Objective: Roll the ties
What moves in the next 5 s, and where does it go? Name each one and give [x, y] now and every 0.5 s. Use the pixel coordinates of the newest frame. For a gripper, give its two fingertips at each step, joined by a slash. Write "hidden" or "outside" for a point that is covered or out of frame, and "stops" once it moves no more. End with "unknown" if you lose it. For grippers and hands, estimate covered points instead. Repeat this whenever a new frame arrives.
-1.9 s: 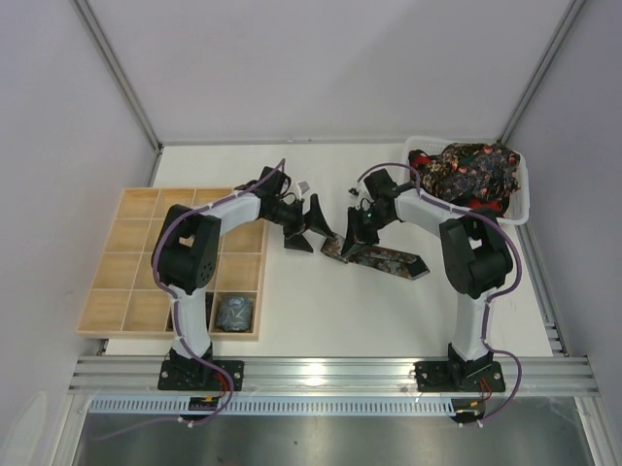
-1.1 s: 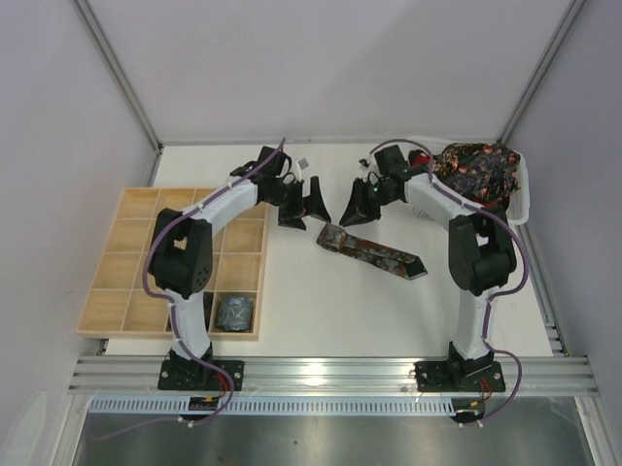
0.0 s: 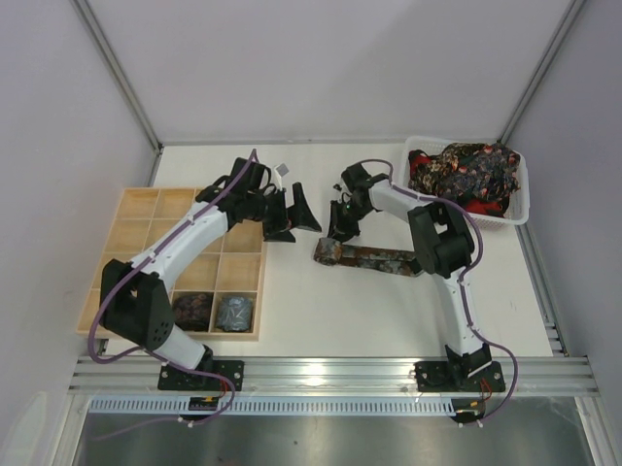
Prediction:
dark floral patterned tie: [367, 257] [377, 271] stops
robot's left gripper: [296, 239]/[320, 230] [296, 248]/[320, 238] [300, 250]/[322, 239] [301, 267]/[320, 260] [309, 260]/[328, 254] [295, 247]/[324, 249] [326, 258]/[338, 288] [330, 262]/[339, 292] [332, 270]/[341, 298] [333, 268]/[341, 293] [334, 271]/[339, 285]
robot's right gripper: [327, 247]/[328, 248] [332, 259]/[339, 260] [334, 275]/[359, 276] [331, 279]/[354, 280] [332, 280]/[354, 281] [356, 249]/[380, 256] [394, 235]/[414, 251] [393, 242]/[413, 257] stops

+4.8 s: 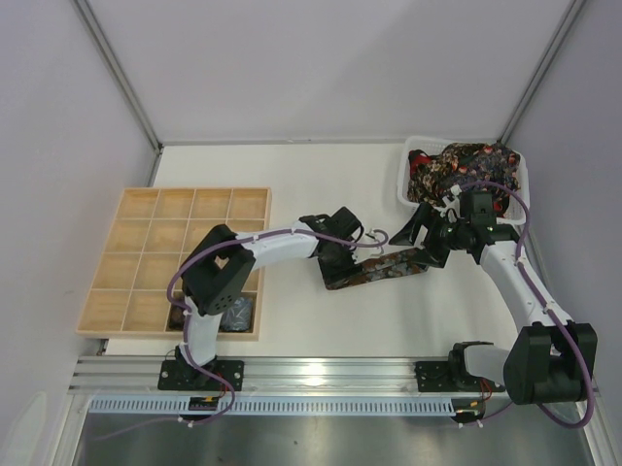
robot's left gripper: [334, 270]/[339, 286] [334, 269]/[342, 294] [325, 232]/[343, 257] [289, 248]/[307, 249] [297, 271]/[320, 266] [290, 248]/[319, 246] [305, 274]/[331, 269] [319, 279]/[344, 271] [329, 274]/[351, 264] stops
robot's right gripper: [391, 242]/[410, 257] [391, 242]/[410, 257] [375, 248]/[395, 261] [335, 251]/[343, 254] [333, 265]/[338, 266] [337, 268]/[341, 270] [348, 271]/[352, 273] [350, 269]/[354, 270] stops

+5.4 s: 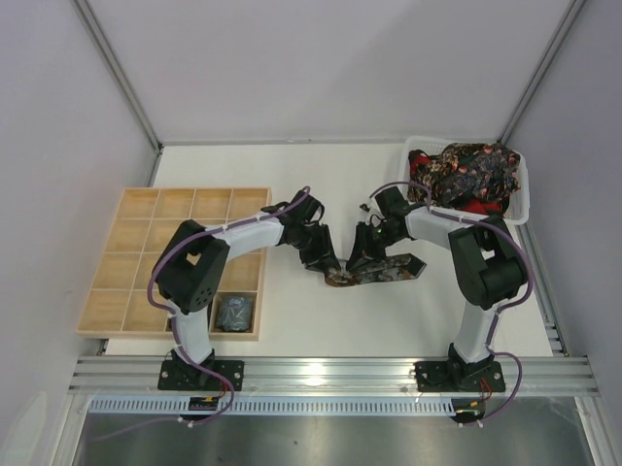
robot's left gripper: [331, 272]/[339, 268] [324, 272]/[333, 271] [326, 273]/[335, 272] [331, 275]/[340, 274] [336, 273]/[345, 271] [332, 273]/[341, 272] [332, 275]/[341, 273] [337, 279]/[346, 279] [336, 282]/[351, 281] [338, 284]/[361, 282] [339, 281]/[363, 279]
robot's right gripper: [347, 269]/[349, 270] [337, 273]/[337, 273] [336, 275]/[336, 275] [343, 277]/[343, 277] [352, 273]/[352, 273] [345, 276]/[345, 276] [338, 281]/[338, 281] [358, 266]/[358, 266] [368, 269]/[368, 269] stops

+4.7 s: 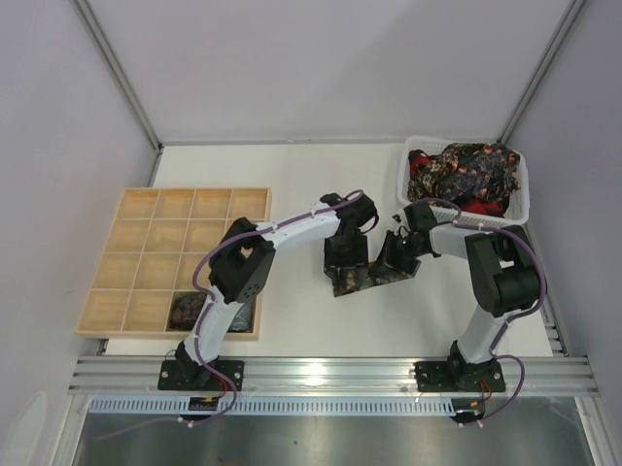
dark floral patterned tie: [371, 276] [371, 275] [374, 274] [378, 274] [384, 274] [384, 274] [384, 274] [385, 272] [385, 267] [384, 262] [382, 257]
robot's left gripper: [339, 283]/[361, 282] [339, 280]/[363, 278] [343, 267]/[367, 262] [350, 271]/[375, 264] [358, 267]/[381, 259] [349, 256]/[374, 247] [316, 253]/[341, 243] [321, 262]/[344, 252] [335, 276]/[355, 264] [347, 266]/[366, 254] [359, 260]/[378, 249]
robot's right gripper: [370, 273]/[370, 273] [367, 272]/[367, 272] [367, 272]/[367, 272] [371, 273]/[371, 273] [376, 273]/[376, 273] [382, 257]/[382, 257] [359, 269]/[361, 269] [369, 269]/[372, 270] [375, 264]/[377, 265] [379, 262]/[381, 262] [379, 259]/[382, 260]

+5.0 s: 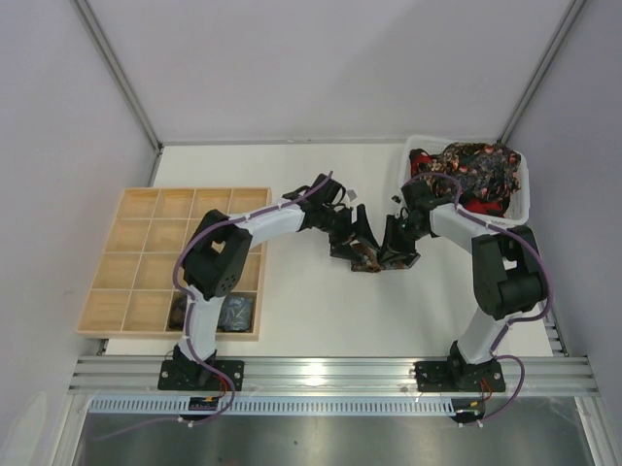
dark floral patterned tie: [382, 257] [381, 254] [380, 252] [380, 251] [379, 252] [380, 258] [385, 261] [387, 261] [387, 260] [387, 261] [383, 270]
robot's left gripper: [360, 260]/[379, 250] [367, 255]/[386, 245] [364, 256]/[383, 247] [363, 256]/[383, 246] [361, 260]/[381, 250] [363, 258]/[383, 248] [372, 260]/[392, 251] [359, 232]/[379, 226] [363, 224]/[365, 224] [372, 245]/[373, 245] [358, 270]/[359, 270]
robot's right gripper: [379, 259]/[381, 260] [379, 262]/[381, 263] [387, 249]/[389, 251] [394, 250]/[395, 251] [389, 260]/[389, 260] [384, 272]/[385, 272] [393, 262]/[394, 263] [399, 256]/[402, 258] [398, 280]/[399, 281] [389, 298]/[390, 298] [391, 299]/[392, 300]

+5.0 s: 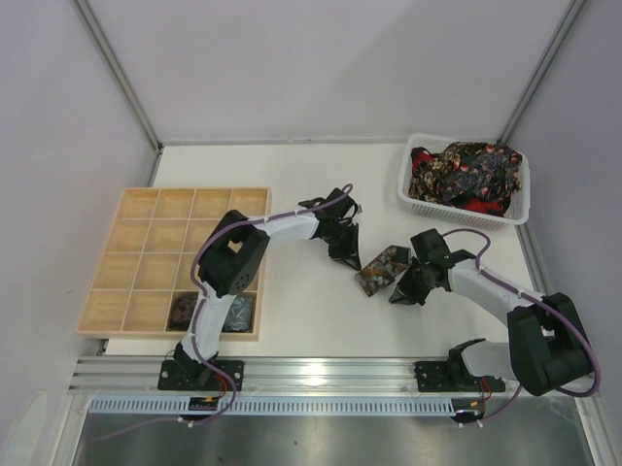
dark floral patterned tie: [383, 270] [382, 271] [381, 272] [377, 269] [376, 268] [376, 268] [375, 273] [373, 284] [371, 294] stops
robot's left gripper: [359, 269]/[359, 269] [355, 256]/[358, 256] [361, 274]/[362, 274] [361, 277]/[362, 277] [344, 262]/[349, 263] [328, 261]/[336, 261] [324, 277]/[331, 276] [320, 279]/[332, 277] [313, 287]/[325, 284] [314, 299]/[331, 291] [321, 297]/[337, 286]
robot's right gripper: [391, 299]/[392, 300] [394, 304]/[395, 305] [385, 299]/[385, 300] [380, 292]/[380, 292] [397, 283]/[398, 284] [384, 244]/[385, 244] [394, 255]/[394, 255] [397, 294]/[397, 294] [370, 260]/[379, 262] [345, 275]/[353, 277] [350, 292]/[357, 294]

